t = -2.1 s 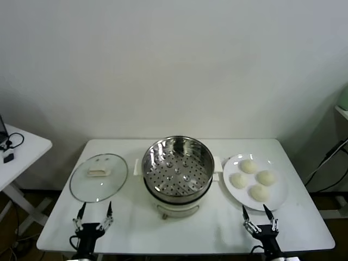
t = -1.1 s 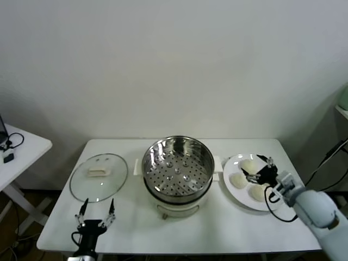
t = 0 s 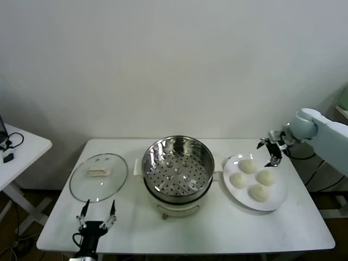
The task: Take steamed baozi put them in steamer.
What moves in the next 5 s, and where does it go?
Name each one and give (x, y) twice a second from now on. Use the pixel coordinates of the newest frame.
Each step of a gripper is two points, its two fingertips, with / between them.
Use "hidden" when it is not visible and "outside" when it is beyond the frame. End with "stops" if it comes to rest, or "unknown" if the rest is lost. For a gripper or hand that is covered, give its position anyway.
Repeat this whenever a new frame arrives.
white baozi: (249, 166) (249, 166) (248, 166) (247, 166) (249, 163) (229, 137) (201, 128) (190, 139) (179, 151) stops
robot's left gripper: (88, 202)/(112, 201) (86, 202)/(110, 202) (84, 203)/(108, 203) (83, 203)/(107, 203) stops
robot's right gripper: (257, 149)/(264, 167) (250, 154)/(255, 171) (246, 158)/(250, 174) (247, 160)/(251, 173) (248, 154)/(251, 166) (220, 122)/(229, 135) (181, 126)/(194, 136) (171, 145)/(186, 151) (170, 150)/(185, 155) (167, 148)/(186, 155) (192, 132)/(208, 144)

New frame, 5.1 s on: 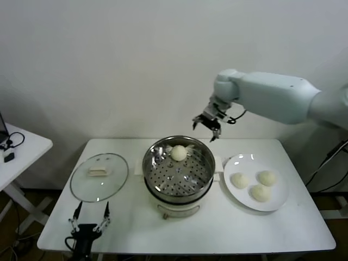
white baozi: (239, 181) (239, 181) (239, 181) (239, 181) (239, 180) (241, 178) (227, 158) (210, 133) (185, 149) (166, 163) (159, 169)
robot's right gripper: (202, 131)/(217, 145) (231, 150)/(238, 168) (236, 169)/(242, 187) (238, 172)/(243, 190) (239, 173)/(243, 189) (241, 173)/(244, 187) (241, 153)/(245, 168) (204, 126)/(209, 143) (174, 144)/(179, 161) (164, 158)/(169, 175) (158, 159)/(163, 178)

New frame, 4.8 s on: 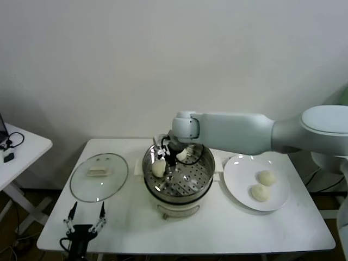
white baozi: (260, 192) (260, 192) (260, 192) (260, 192) (260, 192) (260, 192) (260, 192) (251, 188) (225, 180) (199, 172) (182, 170)
robot's left gripper: (76, 204)/(102, 203) (75, 204)/(101, 203) (77, 204)/(103, 204) (78, 206)/(104, 206) (78, 208)/(104, 209) (79, 209)/(105, 209) (79, 208)/(105, 209) (79, 208)/(105, 209) (80, 210)/(106, 211) (79, 208)/(105, 209) (78, 207)/(104, 208)
robot's right gripper: (159, 161)/(164, 177) (167, 153)/(173, 172) (225, 148)/(234, 168) (256, 171)/(265, 191) (258, 182)/(267, 201) (256, 182)/(264, 202) (257, 185)/(263, 201) (257, 177)/(264, 193) (231, 140)/(242, 155) (186, 145)/(202, 157) (171, 174)/(189, 181)

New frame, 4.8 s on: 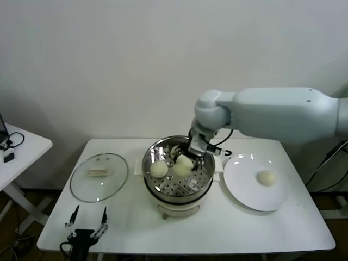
white baozi: (183, 167) (181, 175) (178, 182) stops
white baozi: (266, 178) (266, 178) (266, 178) (266, 178) (266, 178) (266, 178) (266, 178) (266, 178) (267, 177) (259, 154) (220, 138)
robot's right gripper: (174, 165)/(192, 174) (169, 181)/(187, 186) (165, 182)/(187, 186) (201, 161)/(222, 172) (240, 155)/(255, 172) (259, 159)/(271, 177) (264, 165)/(274, 182) (264, 169)/(274, 186) (266, 171)/(272, 184) (257, 150)/(264, 163) (222, 132)/(228, 147)

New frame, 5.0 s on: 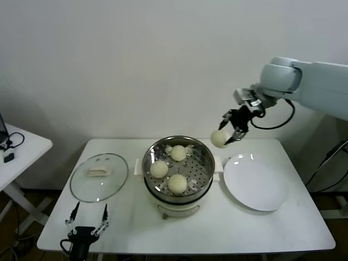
white baozi: (220, 138) (211, 149) (201, 159) (194, 168) stops
robot's left gripper: (78, 204)/(104, 205) (78, 205)/(104, 206) (76, 207)/(102, 208) (76, 206)/(102, 207) (76, 203)/(103, 204) (75, 201)/(102, 202) (78, 198)/(105, 199) stops
robot's right gripper: (222, 132)/(228, 147) (200, 144)/(206, 158) (194, 157)/(200, 171) (192, 157)/(200, 175) (200, 134)/(204, 155) (213, 108)/(203, 127) (239, 106)/(220, 119) (264, 172)/(243, 178) (273, 202)/(252, 205) (272, 214)/(250, 216) (271, 218)/(249, 220)

